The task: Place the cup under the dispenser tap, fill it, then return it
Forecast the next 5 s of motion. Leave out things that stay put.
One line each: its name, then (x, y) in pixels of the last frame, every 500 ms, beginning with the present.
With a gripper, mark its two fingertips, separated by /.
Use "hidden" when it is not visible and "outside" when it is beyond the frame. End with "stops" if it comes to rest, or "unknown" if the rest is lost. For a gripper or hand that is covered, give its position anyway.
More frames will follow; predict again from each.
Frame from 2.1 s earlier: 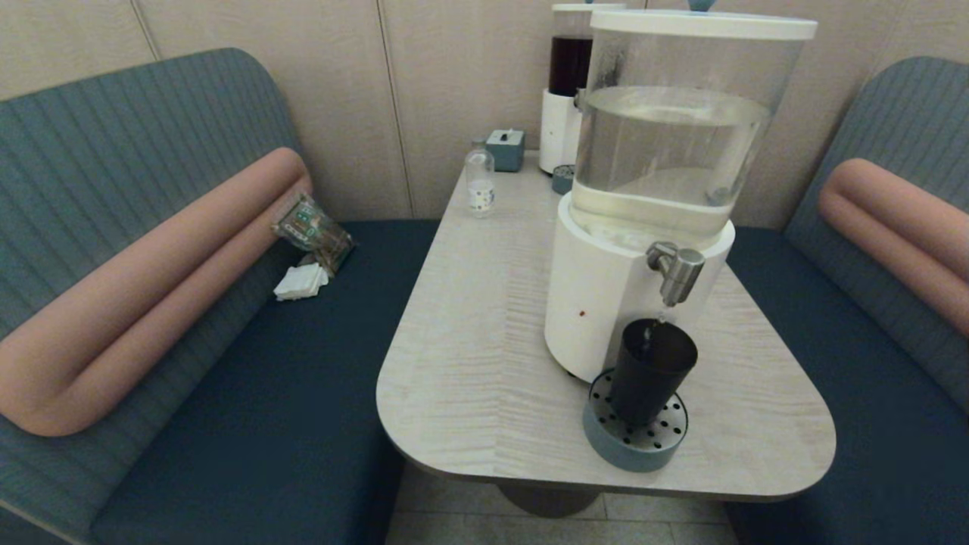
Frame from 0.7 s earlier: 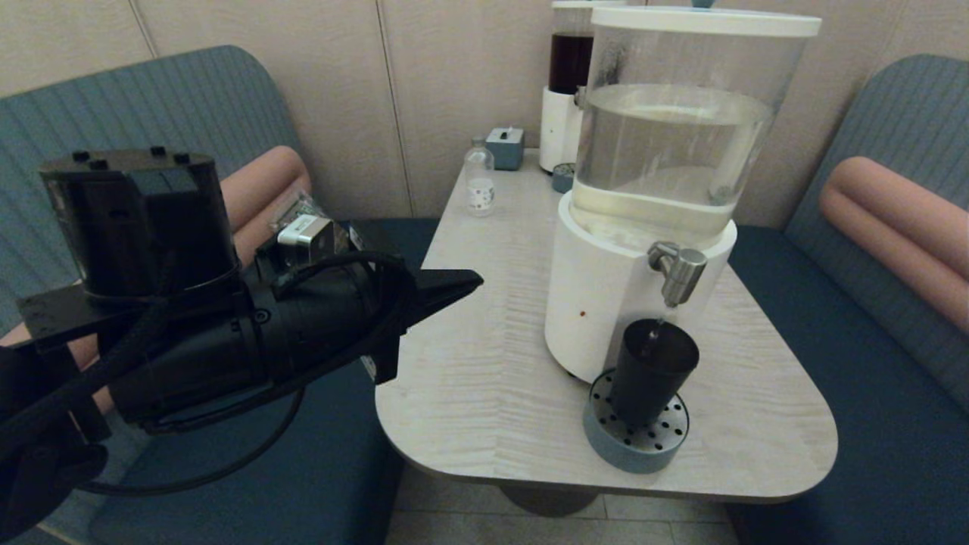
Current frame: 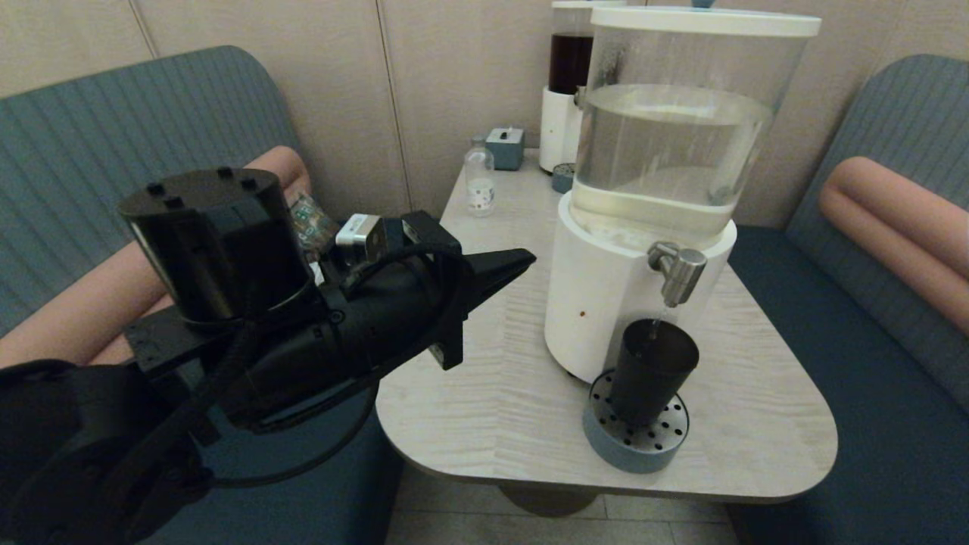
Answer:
robot's left gripper: (528, 258)/(528, 256) (595, 273)/(595, 272) (645, 288)/(646, 286) (645, 262)/(645, 261) (647, 259)/(648, 258) (655, 257)/(655, 255) (661, 254)/(662, 252) (667, 252)/(667, 251) (674, 249)/(674, 247) (679, 250)/(680, 249) (661, 266)/(662, 265)

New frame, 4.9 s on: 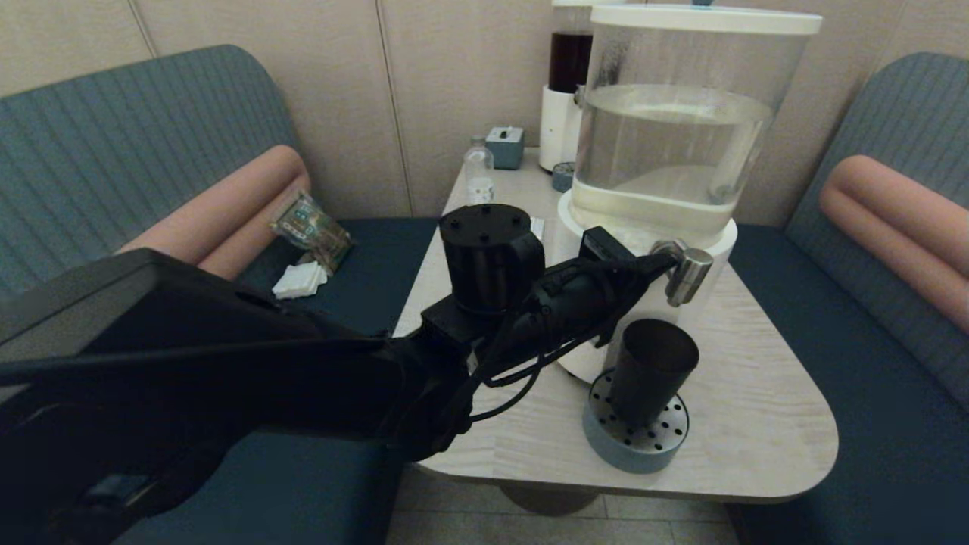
robot's left gripper: (672, 259)/(672, 258) (585, 367)/(586, 366) (411, 530)/outside (392, 478)/outside (507, 357)/(573, 459) (596, 344)/(660, 439) (589, 351)/(644, 429) (595, 349)/(648, 421) (599, 345)/(650, 411) (610, 341)/(661, 407) (620, 343)/(672, 410)

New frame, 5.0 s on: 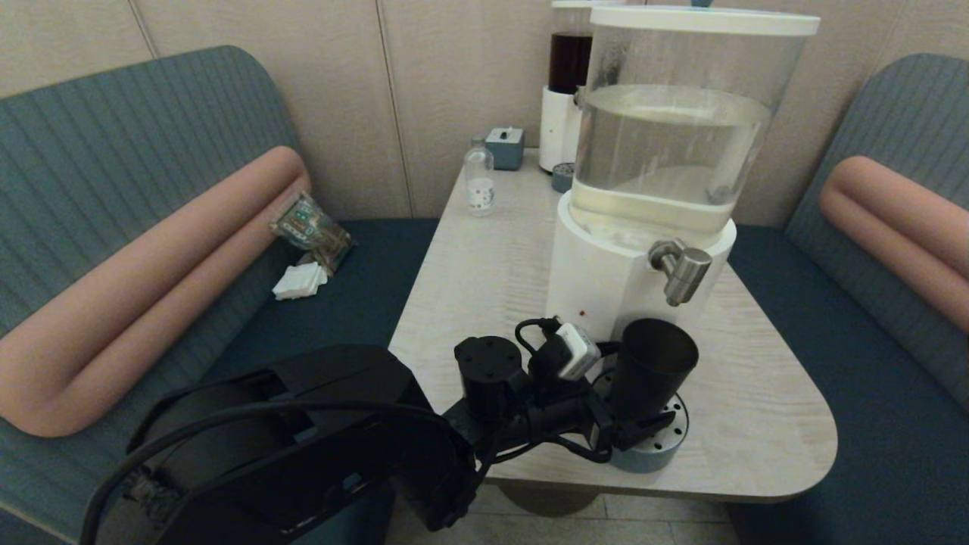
black cup: (653, 372) (653, 372) (649, 368) (647, 368) (625, 371) (565, 350) (490, 297) (452, 274) (451, 286) stops
robot's left gripper: (620, 343)/(672, 410) (626, 336)/(678, 400) (633, 347)/(669, 391) (639, 352)/(669, 390) (625, 360)/(656, 400) (555, 337)/(584, 370) (466, 275)/(492, 294) (451, 267)/(474, 283) (449, 284)/(471, 298) (447, 288)/(474, 306) (442, 287)/(476, 309)

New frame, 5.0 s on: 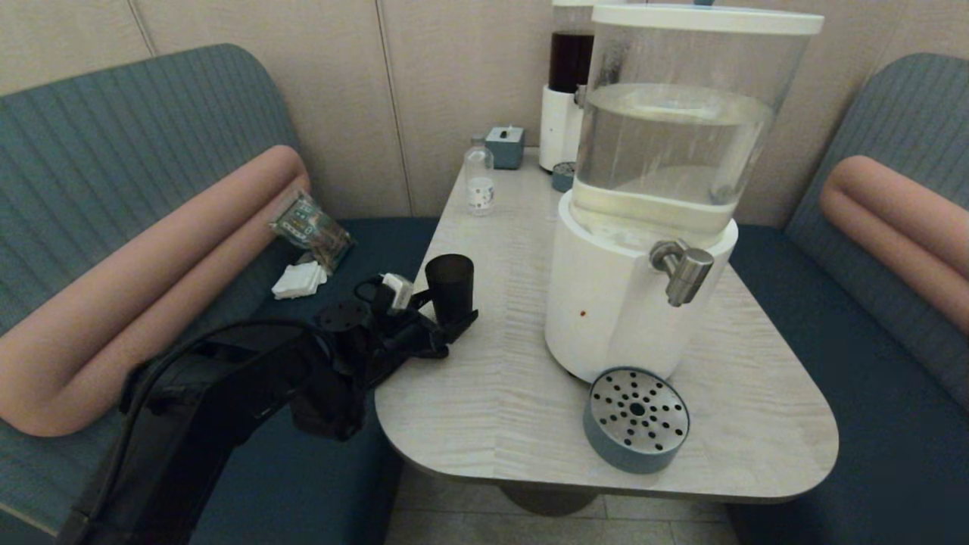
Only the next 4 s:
robot's left gripper: (442, 287)/(476, 309) (420, 309)/(460, 334) (370, 296)/(400, 317) (194, 248)/(196, 249) outside outside outside stops

